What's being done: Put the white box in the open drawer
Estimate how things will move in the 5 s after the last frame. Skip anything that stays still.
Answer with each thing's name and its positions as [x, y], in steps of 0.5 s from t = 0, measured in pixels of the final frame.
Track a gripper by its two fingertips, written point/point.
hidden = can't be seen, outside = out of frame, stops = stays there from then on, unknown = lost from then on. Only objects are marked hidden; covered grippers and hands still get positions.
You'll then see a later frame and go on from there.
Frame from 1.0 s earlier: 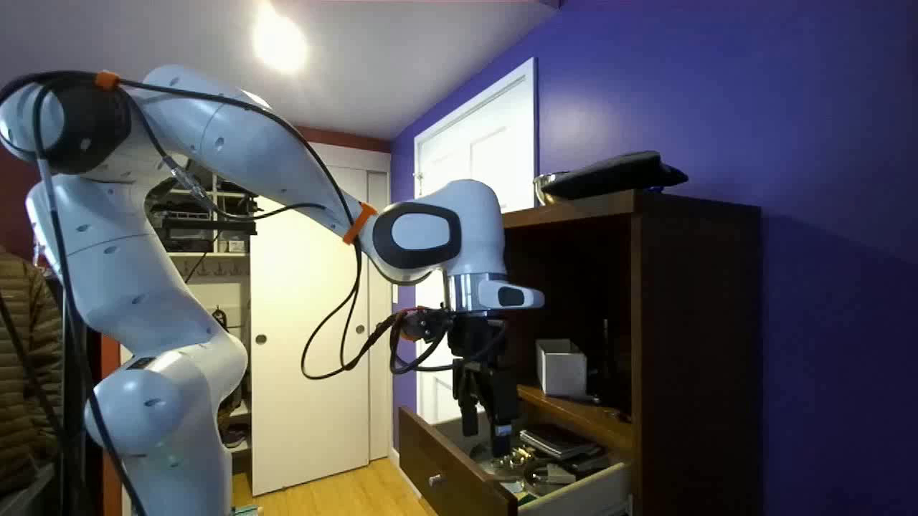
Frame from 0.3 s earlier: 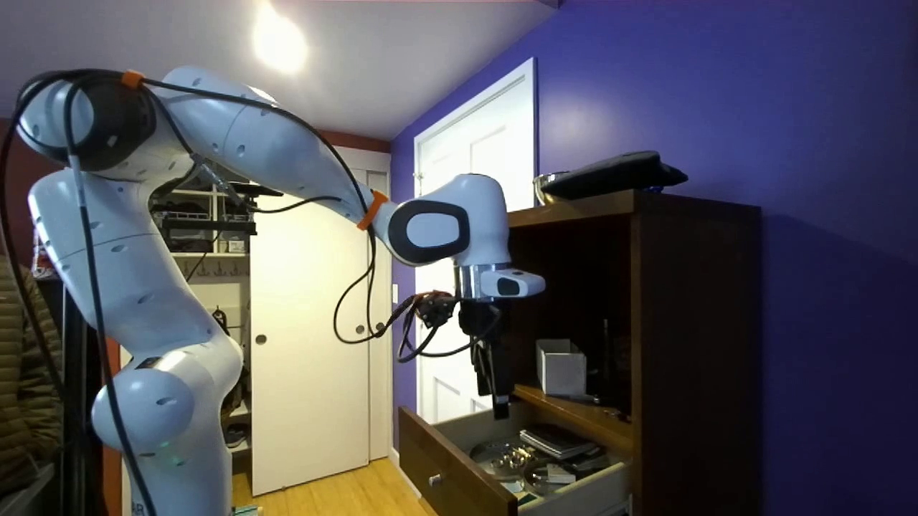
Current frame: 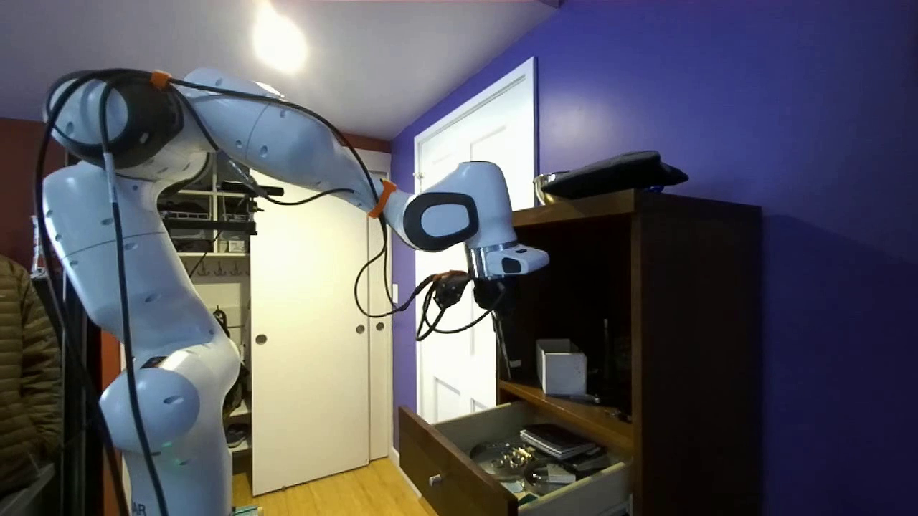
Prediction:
white cardboard box: [561, 368] [561, 368] [561, 368] [561, 368] [561, 368] [562, 368] [568, 365] [562, 358] [518, 357] [480, 367] [467, 388]
gripper: [516, 380]/[507, 360] [546, 375]/[545, 347] [551, 382]/[554, 350] [562, 377]/[563, 346] [559, 374]/[558, 345] [559, 379]/[556, 363] [565, 371]/[564, 368] [558, 360]/[558, 357] [505, 344]/[506, 341] [453, 371]/[457, 368] [431, 386]/[436, 384]

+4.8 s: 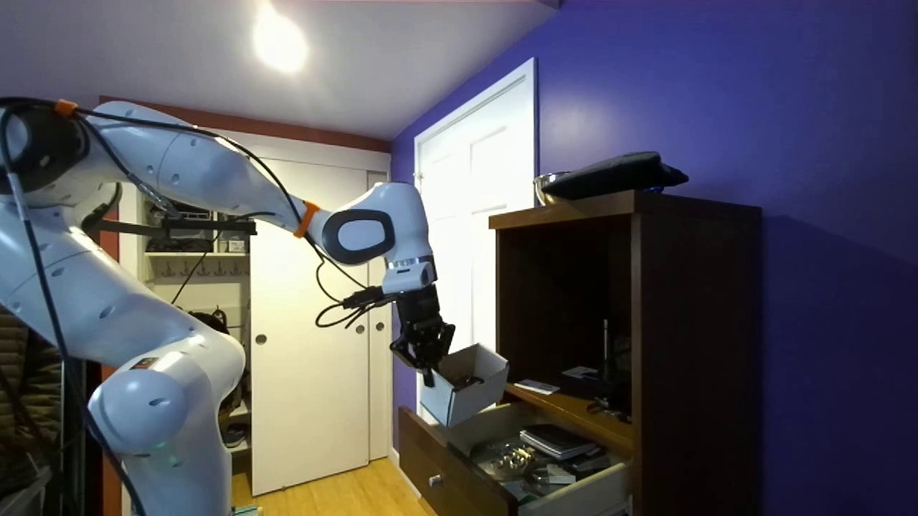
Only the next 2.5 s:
white cardboard box: [465, 384] [470, 395] [483, 405] [481, 418] [475, 429] [468, 436]
gripper: [432, 384]/[437, 382] [433, 391]/[438, 389] [449, 400]/[454, 399] [447, 408]/[451, 407] [441, 416]/[445, 415] [424, 410]/[440, 410]

